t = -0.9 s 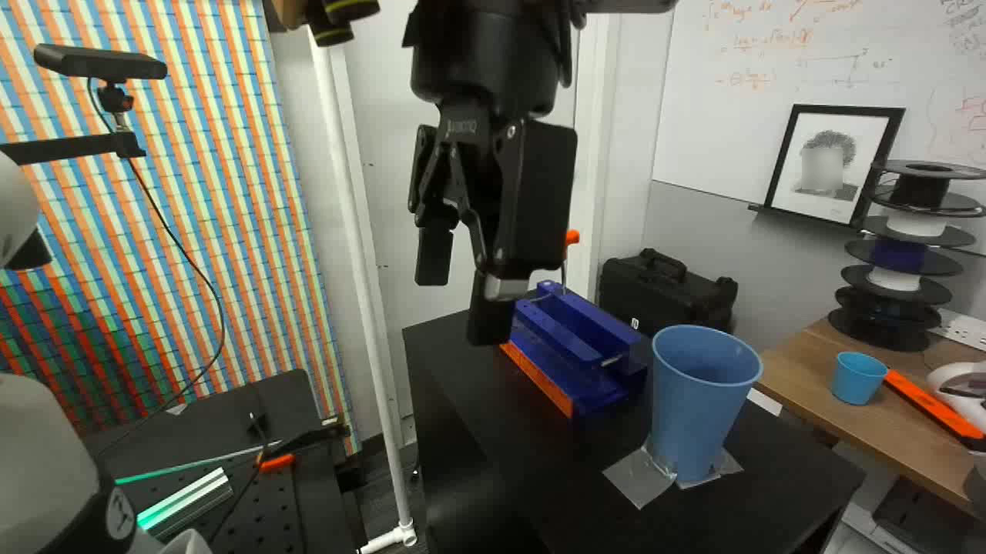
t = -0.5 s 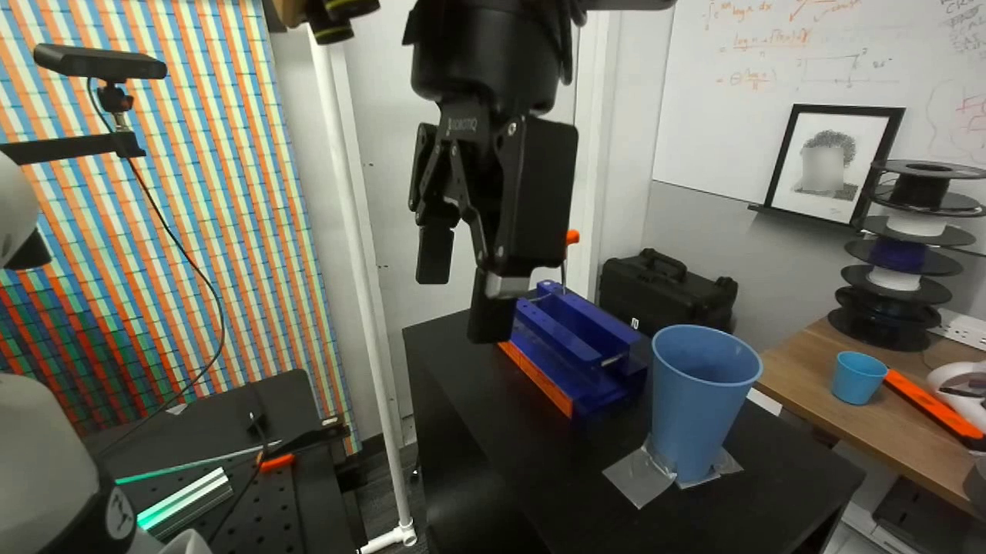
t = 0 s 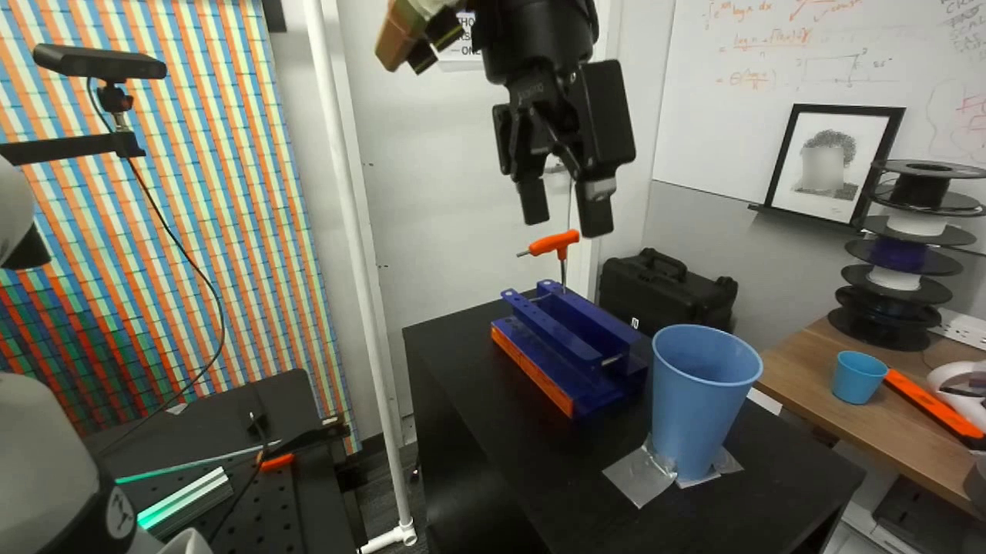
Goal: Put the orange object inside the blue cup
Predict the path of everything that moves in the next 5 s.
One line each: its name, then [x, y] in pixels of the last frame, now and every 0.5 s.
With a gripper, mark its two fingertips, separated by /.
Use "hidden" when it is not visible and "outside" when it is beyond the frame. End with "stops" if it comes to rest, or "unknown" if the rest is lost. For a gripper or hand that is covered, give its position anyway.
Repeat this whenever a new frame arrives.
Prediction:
orange T-handle hex key: [558, 260] [558, 260] [558, 260] [558, 260] [557, 259] [556, 259] [550, 221] [543, 181] [589, 145] [658, 217] [662, 270]
gripper: [595, 236]/[539, 224] [623, 183]/[582, 182] [620, 226]/[582, 216] [593, 246]/[557, 233] [572, 265]/[553, 256] [571, 269]/[566, 267] [569, 239]/[564, 238] [563, 191]/[558, 191] [615, 153]/[609, 154] [696, 225]/[688, 225] [689, 319]/[682, 316]

